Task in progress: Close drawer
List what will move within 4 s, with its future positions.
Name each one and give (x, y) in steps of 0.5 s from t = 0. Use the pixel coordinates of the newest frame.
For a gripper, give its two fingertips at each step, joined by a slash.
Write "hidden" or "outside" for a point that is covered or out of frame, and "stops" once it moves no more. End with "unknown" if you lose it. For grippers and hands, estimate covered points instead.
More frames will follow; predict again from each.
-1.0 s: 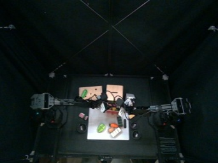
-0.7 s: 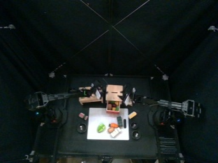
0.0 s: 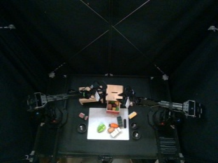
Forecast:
red-fronted wooden drawer with toy food: (113, 107) (113, 107) (113, 107) (113, 107) (113, 106) (113, 106) (114, 104) (114, 101) (114, 99)
left gripper: (107, 86)/(105, 97) (105, 91)/(105, 96) (112, 88)/(112, 90) stops
right gripper: (119, 95)/(117, 100) (118, 100)/(118, 105) (115, 109)/(114, 110) (113, 111)/(113, 113) (112, 112)/(112, 114) (111, 112)/(111, 114) (111, 110)/(111, 112) (111, 107)/(111, 108) (111, 104)/(111, 105)

